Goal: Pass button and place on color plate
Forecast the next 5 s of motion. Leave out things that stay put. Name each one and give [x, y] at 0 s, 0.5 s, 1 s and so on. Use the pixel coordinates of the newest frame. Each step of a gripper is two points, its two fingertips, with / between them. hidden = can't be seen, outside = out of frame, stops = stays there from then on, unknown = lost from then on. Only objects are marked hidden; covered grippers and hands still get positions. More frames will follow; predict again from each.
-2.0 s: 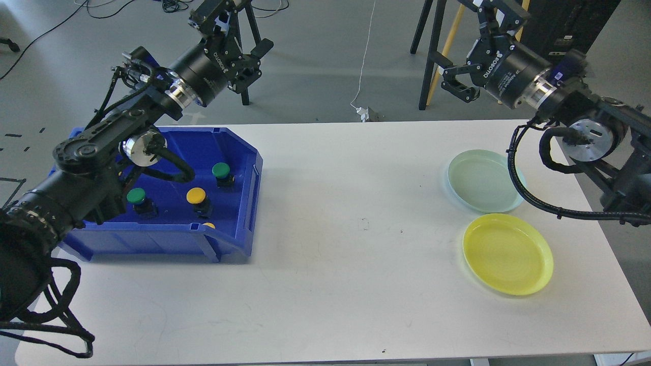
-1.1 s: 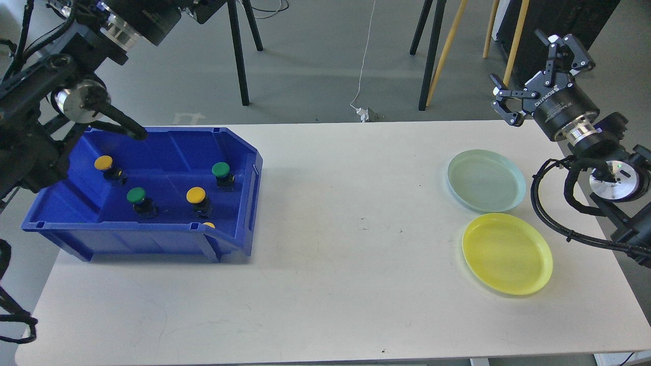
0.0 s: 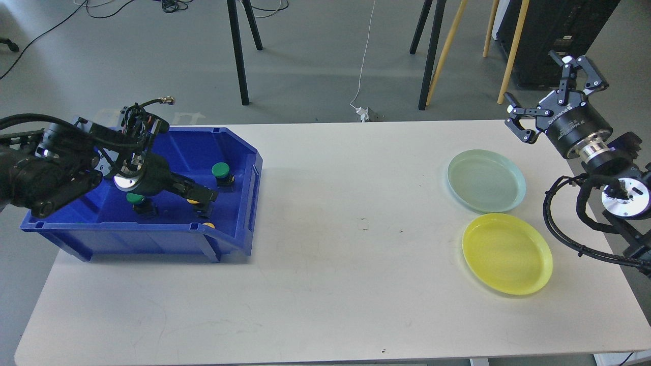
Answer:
yellow push button: [199, 201] [202, 201] [203, 202] [203, 202] [233, 131] [327, 89] [374, 94] [372, 94] [370, 90] [377, 88] [466, 158]
robot's left gripper: [208, 197]/[178, 184] [211, 210]/[187, 201] [209, 205]/[189, 198] [203, 195]/[201, 195] [204, 155]/[203, 154] [330, 58]/[330, 60] [363, 87]/[363, 89] [361, 86]/[361, 88] [358, 84]/[358, 86] [352, 65]/[354, 103] [289, 53]/[292, 90]
robot's right gripper: [551, 53]/[509, 91] [553, 61]/[511, 97] [557, 68]/[514, 104] [557, 75]/[515, 110] [567, 72]/[523, 107] [581, 57]/[535, 106] [451, 80]/[424, 129] [411, 75]/[389, 119] [386, 87]/[386, 87] [385, 88]/[385, 88] [513, 181]/[513, 181]

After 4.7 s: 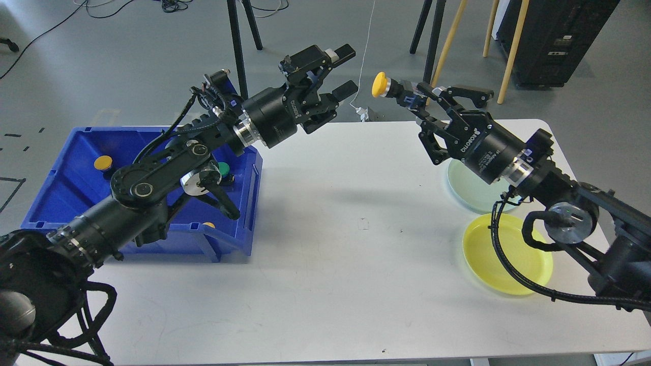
yellow push button: [400, 93] [513, 204] [510, 235] [486, 236] stops
green push button: hidden [141, 202] [141, 202] [141, 202] [146, 202] [153, 199] [159, 195] [161, 194] [163, 194] stops
robot's left gripper: [348, 57]/[351, 97] [245, 106]/[227, 123] [159, 183]/[125, 172] [149, 199]/[114, 188] [153, 200]/[130, 193] [138, 204]/[136, 203] [151, 205]/[121, 196] [159, 196]/[127, 188] [166, 194]/[135, 187] [177, 195]/[146, 188] [180, 188]/[155, 183]
robot's right gripper: [414, 95]/[414, 95] [554, 217]/[554, 217] [566, 222]/[548, 261] [573, 211]/[548, 250] [582, 203]/[553, 242] [583, 203]/[554, 241] [584, 204]/[555, 242] stops

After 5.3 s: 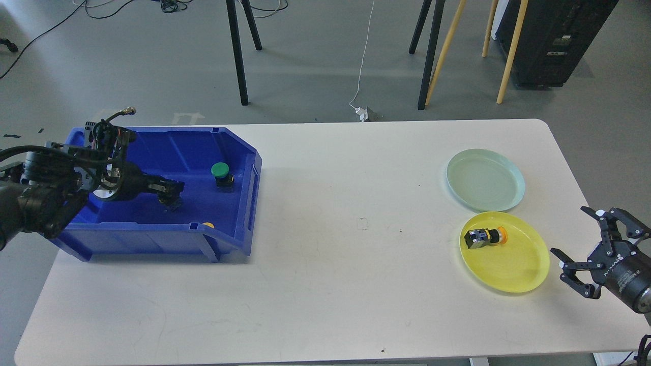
green push button: [168, 195] [168, 195] [166, 196] [166, 197] [193, 161] [284, 101] [365, 91] [362, 89] stops
robot's left gripper: [174, 187]/[157, 183] [168, 190]/[159, 188] [177, 193]/[146, 185] [169, 193]/[155, 190] [162, 179]/[158, 179] [277, 66]/[276, 69] [355, 85]/[354, 88] stops
robot's right gripper: [584, 209]/[555, 247] [584, 209]/[555, 247] [584, 209]/[555, 247] [584, 209]/[555, 247] [587, 206]/[557, 244] [603, 112]/[566, 156] [465, 87]/[453, 124] [404, 71]/[394, 108] [374, 71]/[370, 98] [372, 74]/[370, 93] [366, 81]/[365, 87]

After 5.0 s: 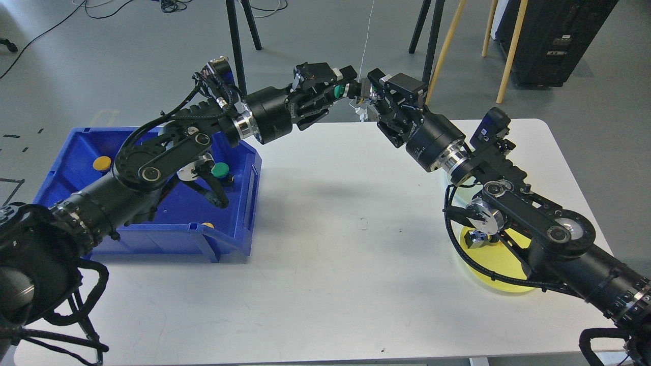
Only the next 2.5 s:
green push button: [359, 90] [397, 88] [435, 85] [505, 122] [501, 144] [497, 165]
robot's left gripper: [351, 85]/[350, 88] [350, 73]/[344, 101] [342, 68]/[338, 101] [342, 67]/[338, 100] [341, 67]/[337, 101] [239, 26]/[250, 67]
robot's right gripper: [366, 81]/[365, 87] [366, 83]/[365, 84] [386, 77]/[386, 78] [516, 128]/[516, 128] [532, 151]/[510, 181] [509, 97]/[484, 134]

